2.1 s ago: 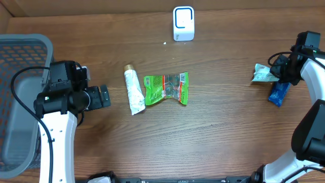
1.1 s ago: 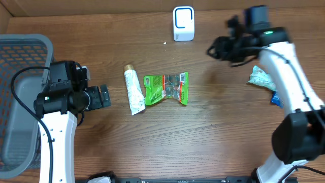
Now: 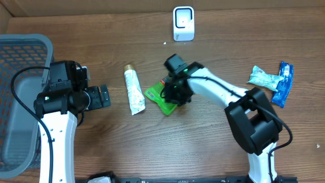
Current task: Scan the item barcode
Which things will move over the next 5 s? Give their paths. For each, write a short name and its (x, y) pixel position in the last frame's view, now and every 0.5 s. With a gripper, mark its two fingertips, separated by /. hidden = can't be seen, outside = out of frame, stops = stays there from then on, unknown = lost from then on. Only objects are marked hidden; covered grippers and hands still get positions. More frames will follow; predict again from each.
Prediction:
green snack bag: (168, 91) (182, 87) (182, 87) (185, 88) (187, 88) (188, 89) (189, 94) (194, 72) (194, 67) (201, 66) (199, 39)
robot's right gripper: (168, 101)/(175, 102) (194, 80)/(210, 83) (173, 80)/(193, 81) (176, 88)/(198, 88) (182, 83)/(203, 80) (182, 89)/(200, 85) (189, 94)/(189, 94) (193, 71)/(193, 71) (194, 67)/(194, 67) (202, 64)/(202, 64) (220, 22)/(220, 22)

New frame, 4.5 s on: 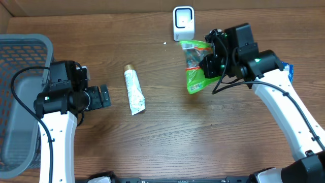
green snack bag: (201, 66) (199, 39) (198, 12) (197, 3) (195, 6) (196, 8) (197, 10) (198, 15) (218, 29) (254, 53) (274, 74)
robot's right gripper: (202, 64)/(202, 64) (220, 22)/(220, 22) (206, 6)/(206, 6) outside (198, 6)/(198, 6) (202, 11)/(202, 11) (204, 11)/(204, 11) (198, 18)/(198, 18) (208, 27)/(208, 27) (261, 53)/(261, 53) (271, 68)/(283, 77)

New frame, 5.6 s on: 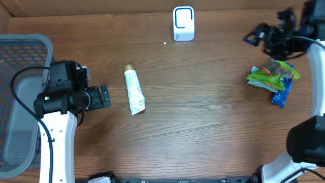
white tube with gold cap: (134, 90) (134, 90) (134, 90) (134, 90) (133, 90) (141, 89) (160, 85) (161, 87) (158, 85) (171, 68) (184, 51)
robot's right gripper: (244, 39)/(262, 50) (159, 64)/(175, 59) (136, 86)/(152, 79) (133, 92)/(148, 85) (130, 96)/(140, 91) (142, 90)/(145, 90) (164, 87)/(165, 87) (158, 85)/(167, 87) (156, 88)/(156, 89) (170, 72)/(170, 72) (184, 49)/(184, 48)

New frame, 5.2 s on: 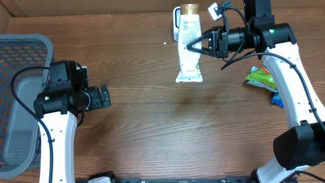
white tube with gold cap: (189, 44) (189, 43) hidden hidden hidden (191, 14) (192, 15) (194, 14) (215, 21) (240, 29) (265, 49)
robot's right gripper: (188, 47)/(188, 47) (188, 46)/(188, 46) (203, 39)/(204, 39) (203, 1)/(204, 1) (199, 6)/(199, 5) (195, 13)/(195, 12) (194, 16)/(195, 16) (197, 16)/(198, 15) (194, 29)/(194, 29) (208, 20)/(209, 19) (281, 53)/(282, 53)

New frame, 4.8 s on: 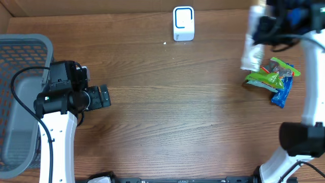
white tube with gold cap: (255, 35) (280, 71) (288, 88) (292, 95) (299, 102) stops
robot's right gripper: (258, 38)/(259, 38) (291, 81)/(292, 81) (279, 77)/(292, 85) (287, 53)/(306, 66) (279, 54)/(300, 62) (273, 60)/(291, 66) (266, 79)/(292, 79) (275, 85)/(310, 80) (245, 85)/(277, 72) (236, 98)/(265, 89) (234, 105)/(261, 99)

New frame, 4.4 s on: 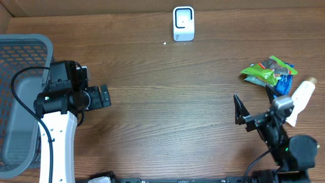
robot's left gripper: (79, 103)/(106, 96) (79, 103)/(106, 96) (79, 103)/(106, 96) (79, 103)/(106, 96) (78, 96)/(105, 90) (83, 95)/(111, 92) (90, 107)/(116, 105) stops
robot's right gripper: (235, 96)/(264, 86) (233, 105)/(261, 99) stops

